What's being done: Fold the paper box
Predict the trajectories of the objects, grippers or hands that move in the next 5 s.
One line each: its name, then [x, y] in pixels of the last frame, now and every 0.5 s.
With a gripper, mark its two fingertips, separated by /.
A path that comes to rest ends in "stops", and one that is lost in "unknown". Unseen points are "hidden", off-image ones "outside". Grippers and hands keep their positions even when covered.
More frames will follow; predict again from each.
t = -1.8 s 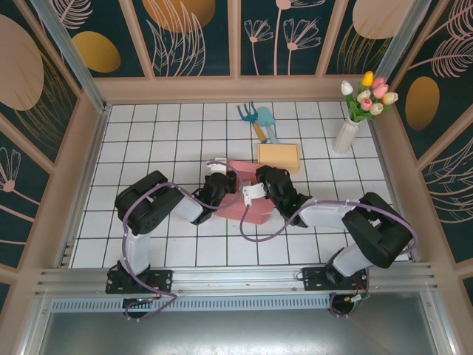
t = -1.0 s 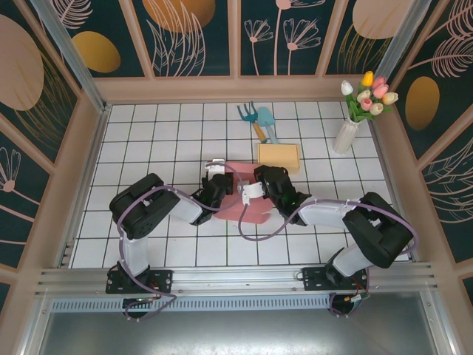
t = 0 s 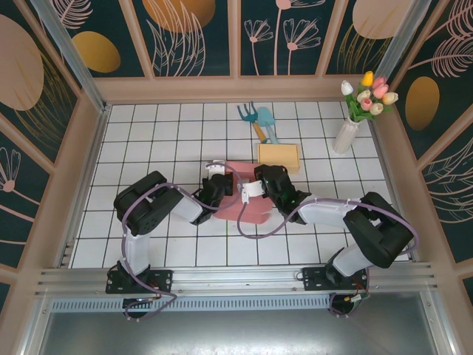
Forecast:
pink paper box: [245, 192] [241, 194] [232, 203] [238, 198] [240, 197] [242, 196] [242, 196] [240, 198] [239, 199] [238, 200] [235, 200]
robot's left gripper: [218, 172]/[226, 172] [211, 176]/[222, 177] [200, 182]/[212, 185] [203, 170]/[217, 174] [204, 177]/[217, 182] [216, 173]/[229, 179] [216, 166]/[227, 169] [219, 169]/[221, 169] [208, 179]/[219, 182] [207, 181]/[219, 186] [216, 172]/[220, 173]
robot's right gripper: [259, 169]/[259, 168] [254, 169]/[253, 168] [250, 174]/[250, 173] [258, 175]/[258, 175] [260, 167]/[260, 167] [258, 169]/[258, 169] [257, 173]/[257, 172] [253, 172]/[253, 171] [254, 175]/[254, 174] [255, 174]/[255, 174] [251, 177]/[251, 176]

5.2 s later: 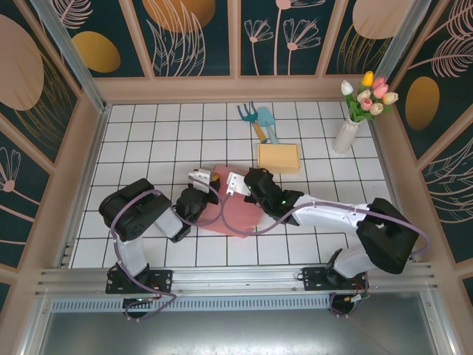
robot's left gripper: [214, 174]/[217, 175] [204, 177]/[206, 177] [207, 171]/[211, 172] [207, 172]/[211, 172] [207, 171]/[211, 172] [207, 171]/[211, 172] [207, 171]/[211, 172] [207, 171]/[211, 172] [207, 171]/[211, 172] [209, 172]/[212, 173] [210, 175]/[213, 176]
robot's right gripper: [248, 179]/[250, 172] [255, 157]/[282, 143] [237, 170]/[261, 164] [225, 175]/[249, 171] [233, 172]/[257, 172] [225, 176]/[246, 175] [238, 182]/[260, 181] [239, 191]/[262, 190] [224, 194]/[245, 187] [248, 185]/[274, 176] [278, 179]/[297, 161]

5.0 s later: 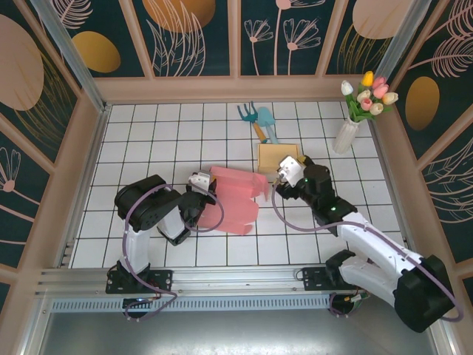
pink paper box: [232, 199] [232, 199] [231, 199] [230, 199] [228, 198] [226, 198] [225, 197] [225, 196] [227, 195] [232, 193] [237, 190]
robot's left gripper: [210, 175]/[213, 176] [210, 175]/[213, 176] [210, 175]/[213, 176] [210, 175]/[213, 176] [208, 174]/[211, 175] [208, 174]/[210, 175] [207, 174]/[209, 175] [206, 174]/[209, 175] [208, 173]/[211, 174] [216, 170]/[219, 170] [225, 168]/[227, 168]
robot's right gripper: [278, 179]/[298, 161] [277, 191]/[286, 171] [264, 192]/[270, 173] [255, 193]/[258, 176] [245, 193]/[251, 177] [245, 191]/[256, 179] [239, 185]/[249, 178] [239, 181]/[250, 176] [243, 178]/[254, 174] [259, 171]/[270, 171] [270, 171]/[283, 175]

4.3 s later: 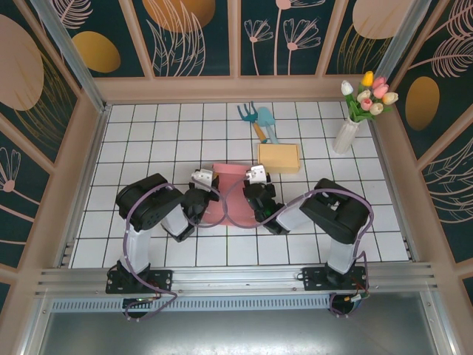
pink paper box: [231, 194] [235, 191] [240, 188] [243, 186] [246, 186] [252, 184] [248, 179] [243, 173] [234, 174] [222, 179] [210, 184]
robot's left gripper: [212, 171]/[215, 172] [224, 167]/[226, 168] [225, 167]/[227, 167] [220, 165]/[222, 166] [224, 165]/[227, 166] [231, 165]/[233, 166] [216, 161]/[219, 162] [217, 158]/[220, 159] [226, 136]/[229, 139] [219, 168]/[218, 171] [231, 181]/[223, 189]
robot's right gripper: [252, 175]/[263, 173] [269, 169]/[283, 174] [269, 168]/[282, 170] [262, 171]/[274, 172] [269, 173]/[279, 175] [277, 173]/[289, 177] [264, 182]/[286, 184] [281, 175]/[303, 177] [285, 177]/[308, 177] [298, 183]/[319, 181] [297, 184]/[318, 183]

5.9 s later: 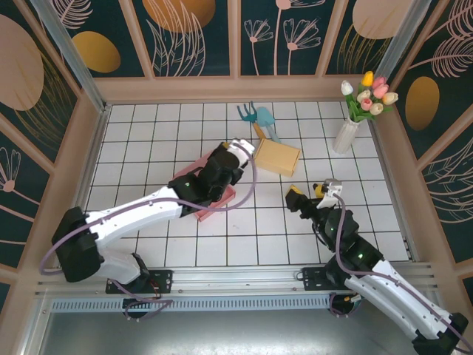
pink paper box: [205, 186] [205, 186] [205, 186] [210, 185] [225, 175] [233, 178] [240, 183] [243, 186] [245, 188] [227, 185] [237, 177]
robot's left gripper: [228, 146]/[239, 154] [171, 186]/[191, 184] [163, 187]/[185, 184] [175, 186]/[190, 187] [200, 188]/[201, 188] [209, 192]/[209, 192] [209, 193]/[209, 193] [214, 195]/[214, 196] [214, 195]/[214, 195] [203, 177]/[203, 177] [211, 173]/[211, 173]
robot's right gripper: [291, 186]/[313, 185] [283, 189]/[306, 187] [281, 189]/[303, 186] [279, 191]/[301, 187] [278, 191]/[300, 187] [271, 176]/[288, 163] [260, 162]/[268, 144] [260, 164]/[264, 148] [260, 168]/[262, 159] [250, 170]/[251, 170] [257, 160]/[257, 160]

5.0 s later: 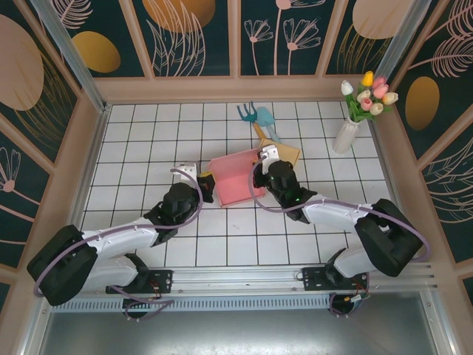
pink paper box: [237, 177] [240, 184] [241, 190] [241, 196] [242, 203] [241, 205] [239, 202] [239, 200] stops
robot's left gripper: [211, 173]/[211, 173] [217, 174]/[217, 174] [218, 182]/[218, 182] [219, 190]/[219, 190] [221, 194]/[221, 194] [220, 196]/[220, 196] [217, 195]/[217, 195] [212, 194]/[212, 194] stops
robot's right gripper: [257, 160]/[257, 160] [261, 171]/[262, 171] [261, 177]/[261, 177] [263, 184]/[263, 184] [265, 191]/[266, 191] [264, 194]/[265, 194] [260, 203]/[268, 202] [265, 204]/[278, 203] [281, 180]/[295, 180] [268, 185]/[280, 183] [260, 188]/[271, 185]

